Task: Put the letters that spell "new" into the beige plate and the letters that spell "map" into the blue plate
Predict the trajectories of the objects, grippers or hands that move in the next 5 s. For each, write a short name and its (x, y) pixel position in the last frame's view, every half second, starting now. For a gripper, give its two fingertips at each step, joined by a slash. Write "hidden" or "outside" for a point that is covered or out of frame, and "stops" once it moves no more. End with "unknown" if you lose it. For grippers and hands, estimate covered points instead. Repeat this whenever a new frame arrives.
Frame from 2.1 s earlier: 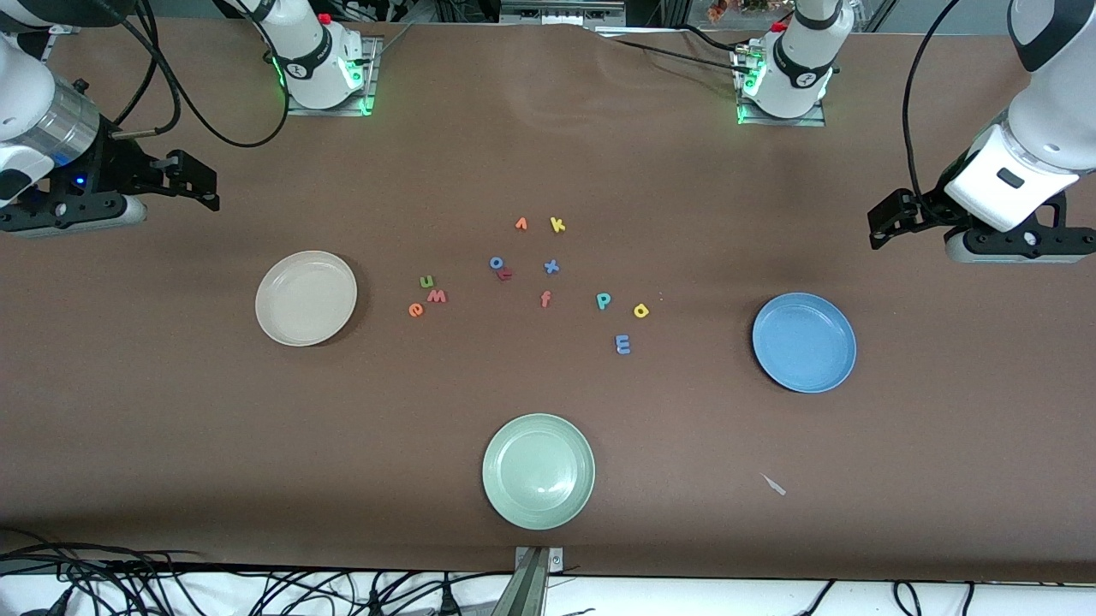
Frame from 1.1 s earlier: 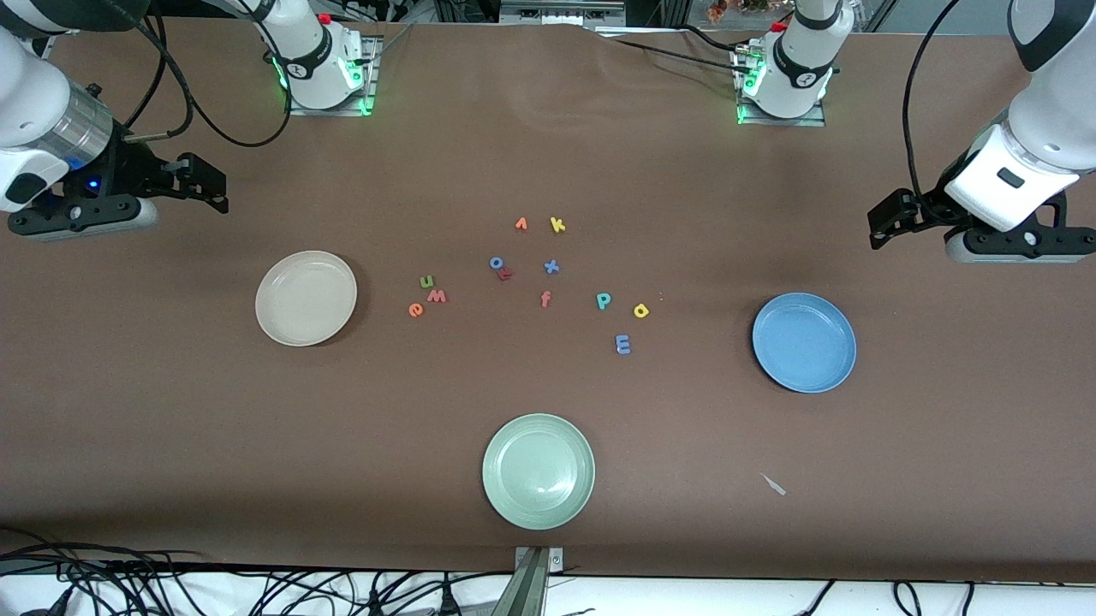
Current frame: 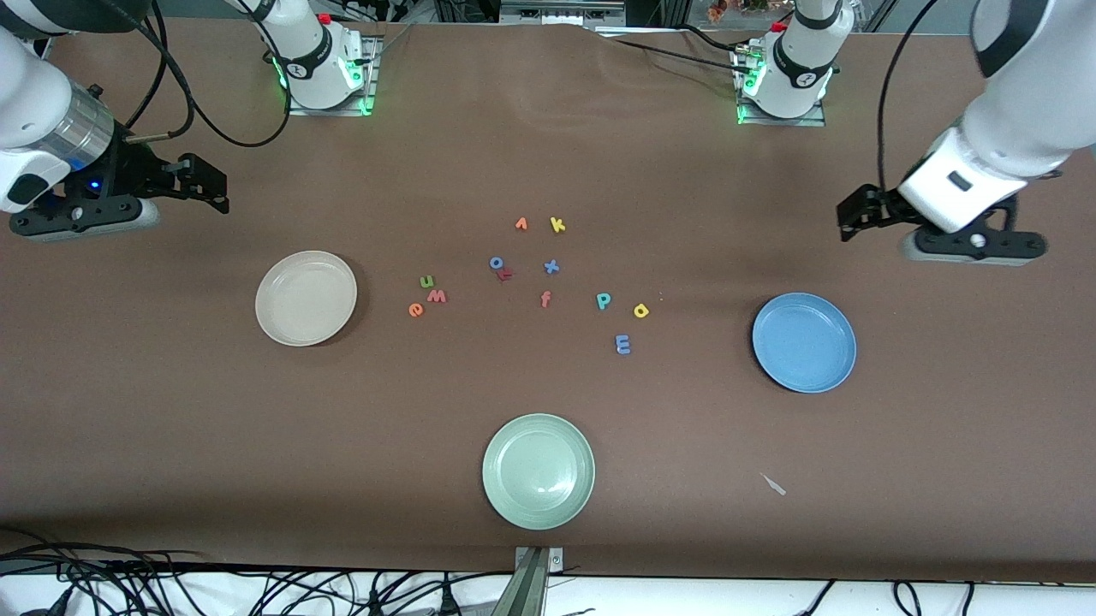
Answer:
robot's left gripper: (842, 235)/(909, 239) (740, 260)/(799, 267) (624, 285)/(676, 286) (613, 349)/(658, 346) (603, 353)/(642, 351) (599, 345)/(633, 344) (614, 345)/(627, 345) (653, 354)/(666, 355) (751, 356)/(765, 359) (803, 347)/(816, 351) (775, 333)/(798, 339)
robot's right gripper: (159, 219)/(224, 209) (161, 222)/(226, 212) (243, 257)/(302, 249) (308, 287)/(362, 282) (351, 303)/(399, 301) (386, 318)/(431, 315) (389, 321)/(432, 319) (385, 322)/(427, 320) (394, 318)/(434, 318) (399, 320)/(430, 320) (403, 320)/(428, 321)

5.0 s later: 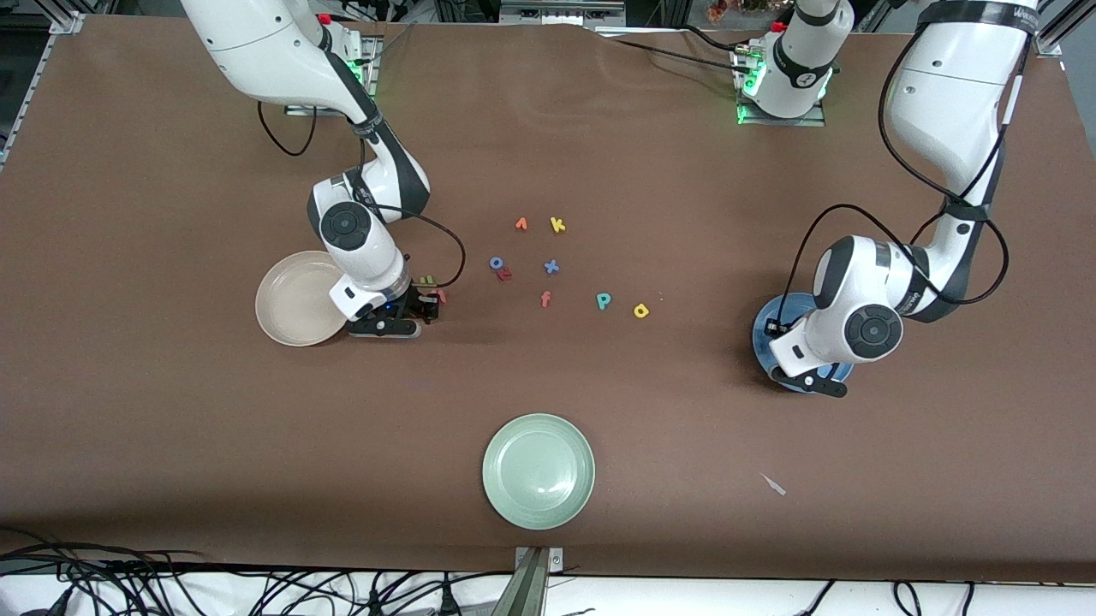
orange letter e: hidden hidden hidden hidden hidden (421, 308) (421, 308) (395, 313) (346, 317) hidden hidden
robot's left gripper: (776, 333)/(797, 339) (755, 332)/(803, 343) (662, 316)/(711, 317) (594, 299)/(639, 292) (581, 300)/(622, 291) (582, 300)/(618, 292) (582, 300)/(618, 291) (587, 300)/(621, 294) (593, 299)/(605, 297) (602, 301)/(615, 299) (686, 298)/(701, 298)
robot's right gripper: (403, 320)/(428, 321) (405, 319)/(430, 320) (415, 319)/(427, 319) (415, 318)/(428, 319) (410, 311)/(438, 314) (417, 307)/(437, 310) (421, 305)/(436, 307) (387, 312)/(404, 313) (329, 310)/(347, 308) (312, 288)/(347, 285) (386, 283)/(425, 284)

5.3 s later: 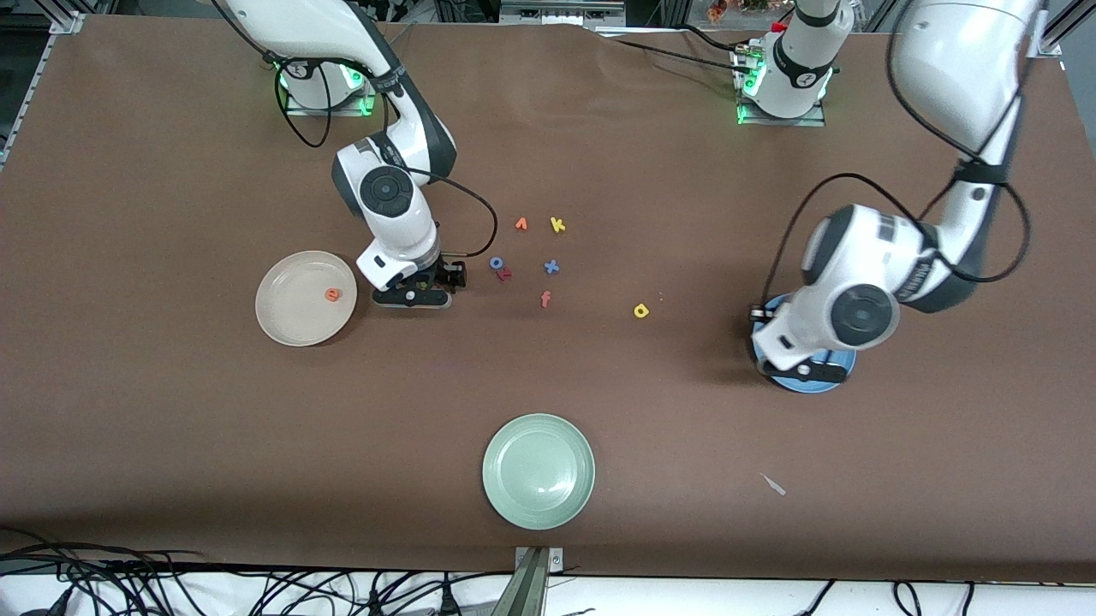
robot's left gripper: (768, 316)/(783, 317) (796, 330)/(810, 332) (762, 324)/(809, 332) (680, 315)/(728, 313) (614, 312)/(654, 300) (620, 311)/(650, 303) (628, 314)/(652, 308) (633, 314)/(647, 311) (658, 314)/(672, 312) (744, 320)/(760, 321) (787, 320)/(811, 324)
robot's right gripper: (414, 289)/(452, 290) (418, 293)/(453, 294) (429, 289)/(460, 291) (428, 291)/(457, 293) (424, 295)/(453, 296) (430, 296)/(449, 297) (403, 305)/(422, 304) (308, 301)/(328, 296) (287, 270)/(313, 264) (346, 272)/(377, 270) (412, 278)/(442, 279)

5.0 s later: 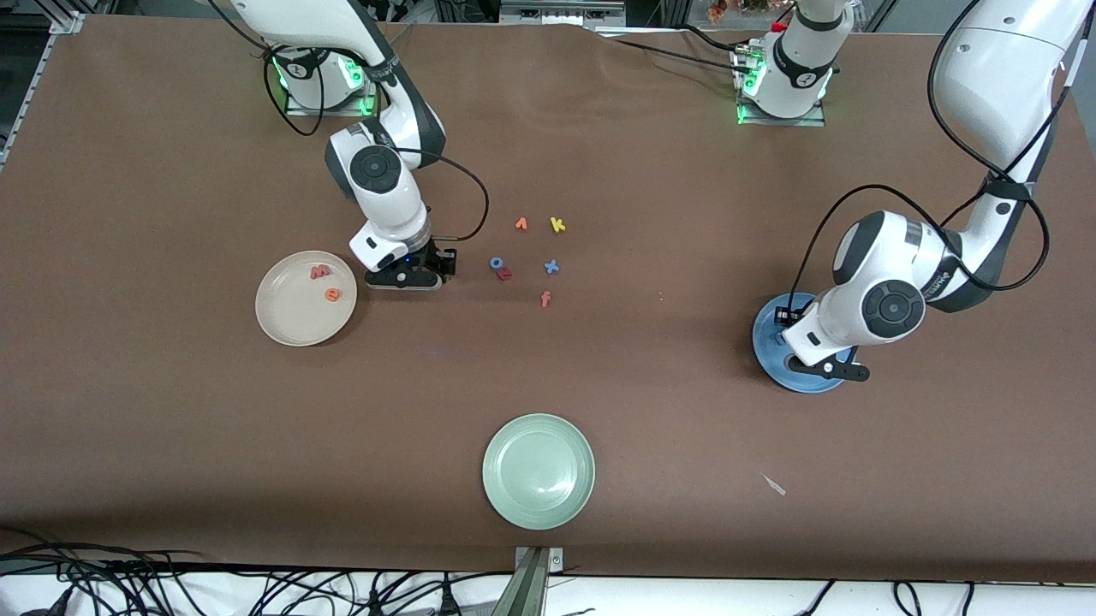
robot's left gripper: (785, 321)/(811, 324) (808, 337)/(864, 342) (848, 296)/(915, 299) (850, 269)/(915, 270) (842, 242)/(906, 242) (857, 240)/(919, 238) (854, 231)/(918, 230) stops
robot's right gripper: (413, 278)/(443, 279) (427, 278)/(456, 279) (429, 280)/(454, 281) (434, 281)/(449, 281) (411, 288)/(426, 287) (324, 293)/(340, 290) (269, 294)/(300, 285) (267, 291)/(319, 283) (247, 275)/(309, 266) (215, 266)/(279, 255) (169, 244)/(235, 234)

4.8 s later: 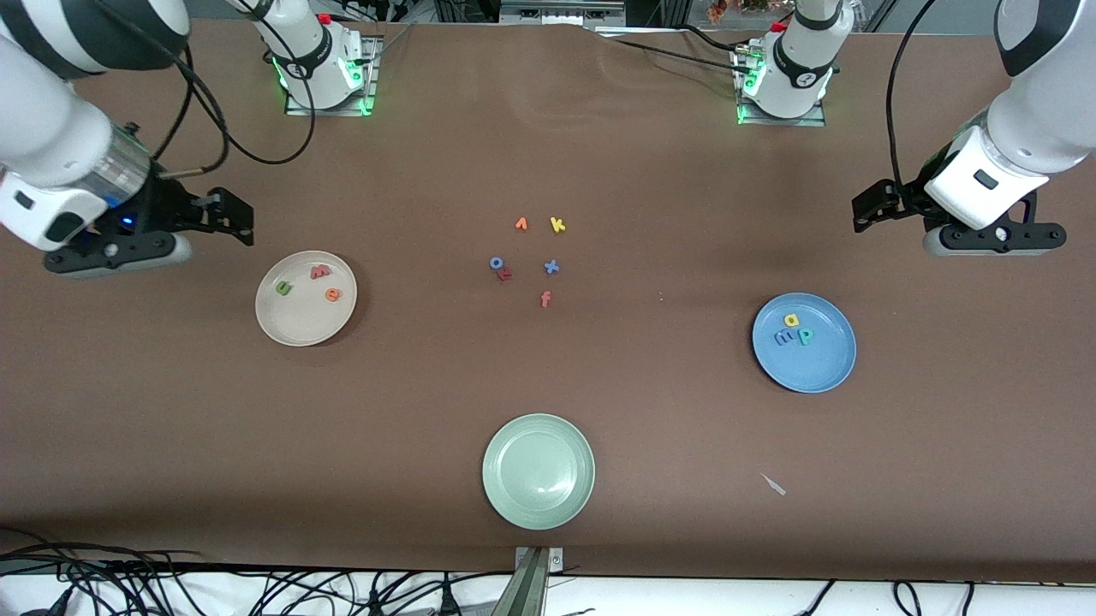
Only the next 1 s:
robot's right gripper: (181, 251)/(247, 240) (174, 241)/(240, 230) (142, 234)/(208, 228)

